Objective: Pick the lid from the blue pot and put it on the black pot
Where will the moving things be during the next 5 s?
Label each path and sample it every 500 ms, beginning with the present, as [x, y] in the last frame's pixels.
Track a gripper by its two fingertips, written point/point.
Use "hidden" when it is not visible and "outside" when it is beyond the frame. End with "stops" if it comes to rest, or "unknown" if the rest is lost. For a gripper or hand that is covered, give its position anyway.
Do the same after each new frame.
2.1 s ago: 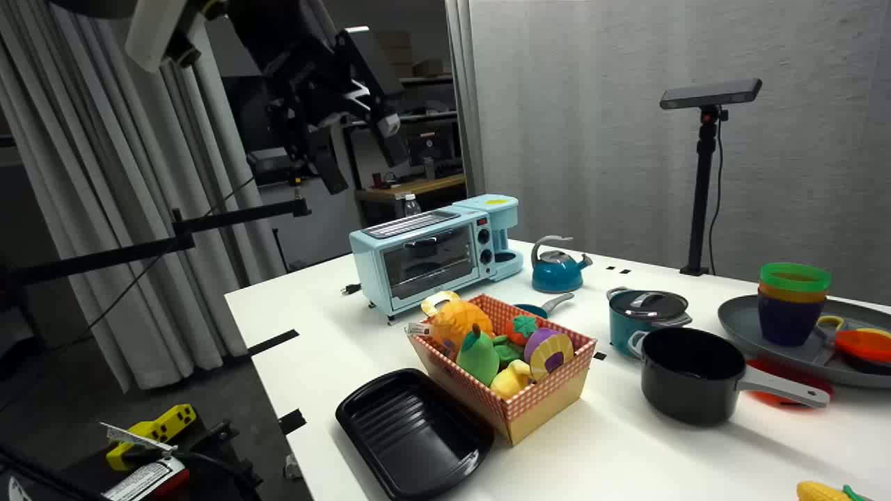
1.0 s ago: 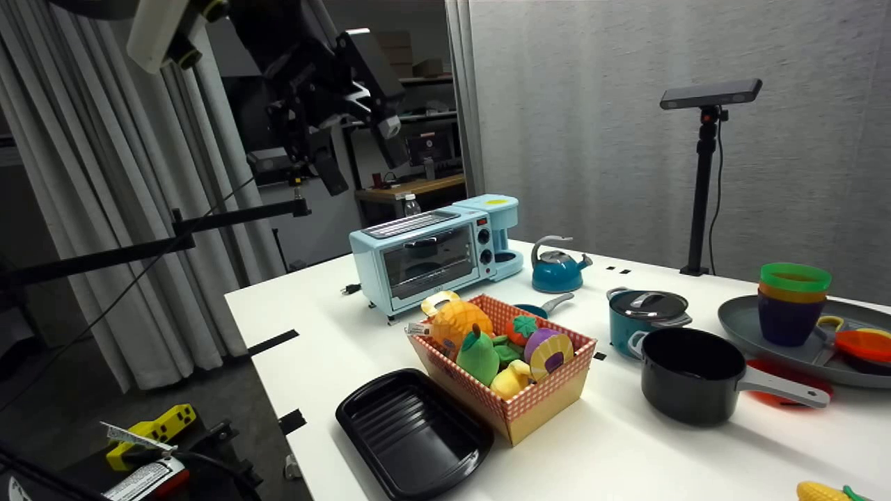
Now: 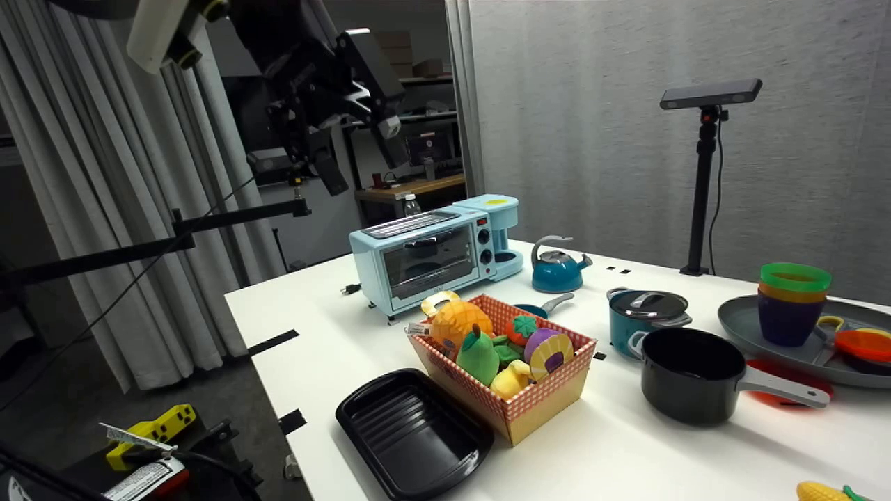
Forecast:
gripper: [399, 163]/[345, 190] [399, 163]/[345, 190] [390, 172]/[342, 192] [378, 177]/[341, 191] [378, 177]/[341, 191] [355, 191]/[329, 202] [390, 183]/[366, 199] [492, 182]/[448, 200] [495, 186]/[450, 202] [501, 187]/[456, 203] [527, 191]/[485, 199]

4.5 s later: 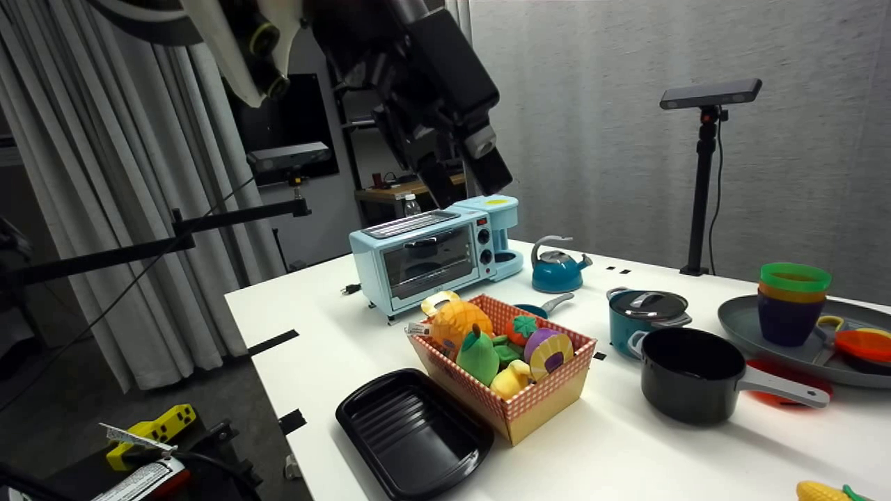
gripper: [499, 187]/[454, 203] [526, 190]/[483, 198] [554, 206]/[516, 206] [554, 206]/[516, 206] [578, 212]/[539, 211] [609, 237]/[572, 232] [634, 249]/[597, 244] [662, 270]/[623, 264] [665, 286]/[628, 278] [665, 295]/[628, 286] [659, 299]/[636, 293]

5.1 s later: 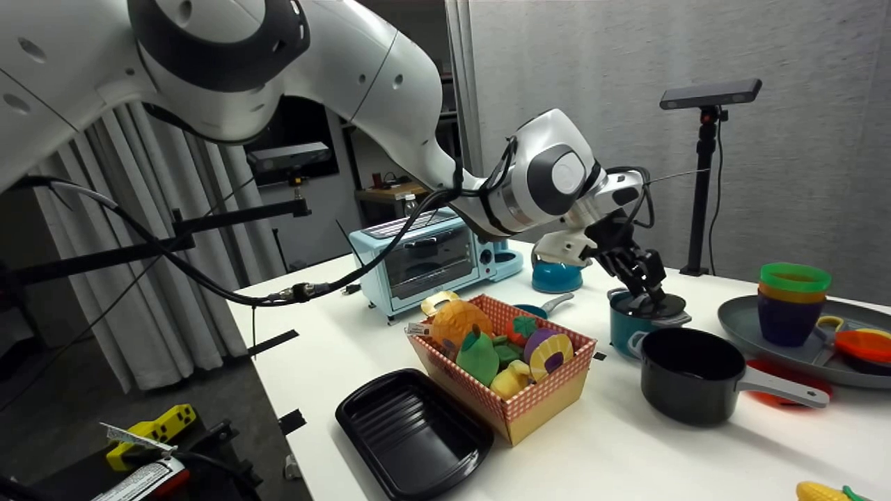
glass pot lid: [647, 303] [656, 298] [664, 292] [673, 289] [677, 328] [658, 341] [664, 341] [675, 339] [685, 340] stops
gripper: [659, 298]/[638, 293] [658, 293]/[652, 291] [682, 268]/[675, 266] [682, 278]/[675, 276] [688, 317]/[681, 314] [672, 335]/[666, 331] [664, 320]/[658, 317] [679, 320]/[672, 316] [697, 329]/[690, 325] [714, 341]/[695, 330] [726, 331]/[683, 308]

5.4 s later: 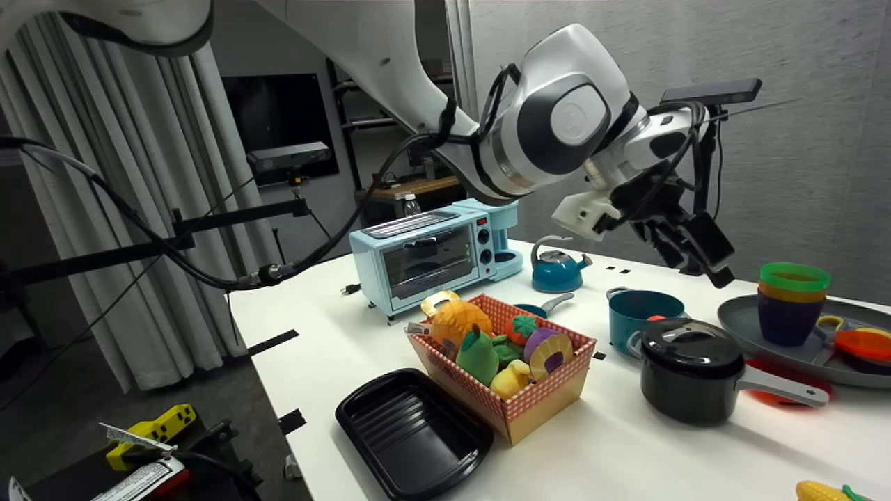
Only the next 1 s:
gripper: [722, 283]/[677, 265] [654, 233]/[612, 222] [586, 208]/[544, 200]

